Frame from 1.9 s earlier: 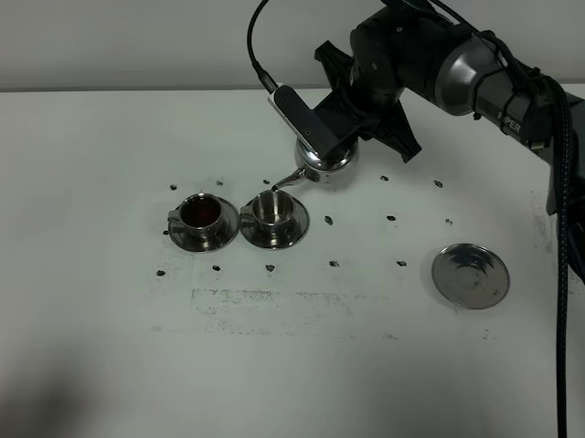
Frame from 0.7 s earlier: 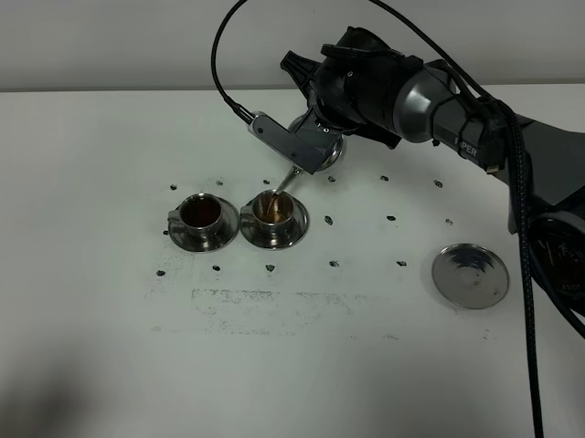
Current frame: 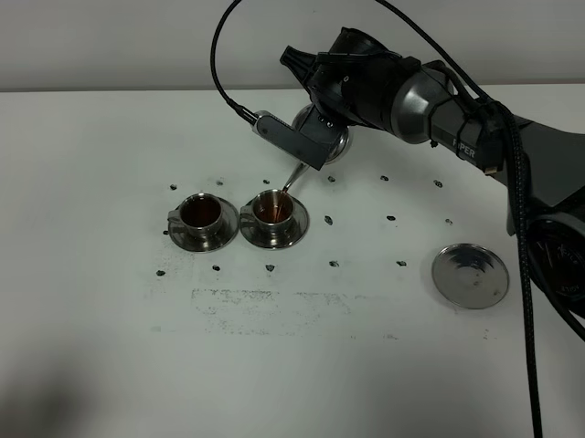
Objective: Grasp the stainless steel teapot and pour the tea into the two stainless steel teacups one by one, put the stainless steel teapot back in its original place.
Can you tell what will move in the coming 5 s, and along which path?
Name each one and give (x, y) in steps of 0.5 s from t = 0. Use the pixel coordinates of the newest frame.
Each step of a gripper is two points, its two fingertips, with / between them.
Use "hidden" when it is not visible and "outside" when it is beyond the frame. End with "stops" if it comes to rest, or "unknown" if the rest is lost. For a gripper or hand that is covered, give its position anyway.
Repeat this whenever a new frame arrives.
stainless steel teapot: (319, 139) (314, 137) (307, 138) (309, 136) (310, 135) (309, 136) (318, 141) (312, 120) (304, 151) (299, 206) (301, 235)
black robot gripper: (336, 114)/(329, 107) (331, 111)/(323, 105) (324, 112)/(315, 106) (324, 111)/(316, 105) (325, 110)/(317, 103) (325, 111)/(317, 104) (340, 120)/(332, 112) (347, 109)/(341, 100) (344, 157)/(343, 148) (339, 232)/(345, 222) (333, 266)/(341, 257)

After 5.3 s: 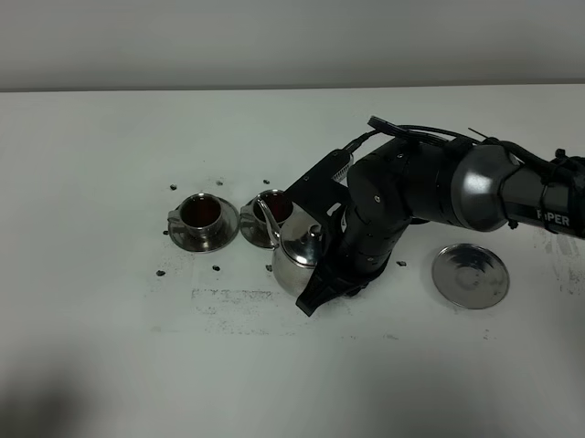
stainless steel teapot: (305, 255) (313, 250) (321, 226) (423, 218) (480, 229) (476, 256) (479, 260) (479, 252) (476, 255) stops
black robot gripper: (334, 287)/(342, 280) (341, 284)/(349, 277) (352, 261)/(360, 253) (455, 262)/(464, 255) (510, 276)/(519, 270) (499, 301)/(508, 296) (501, 303)/(511, 299) (501, 297)/(510, 292) (498, 298)/(507, 294) (490, 307)/(515, 294) (493, 300)/(529, 282)

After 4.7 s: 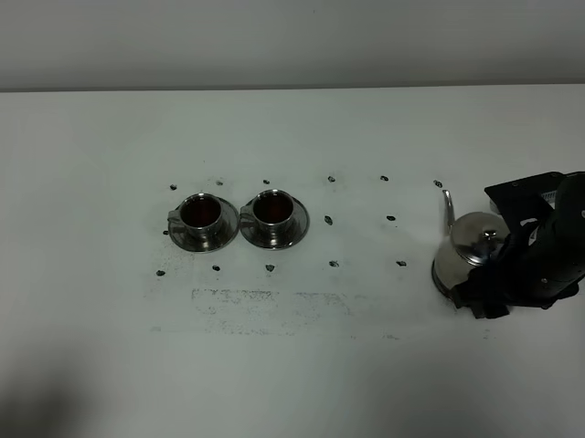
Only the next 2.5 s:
black robot gripper: (486, 311)/(519, 294) (499, 291)/(536, 274) (555, 239)/(583, 225) outside outside outside

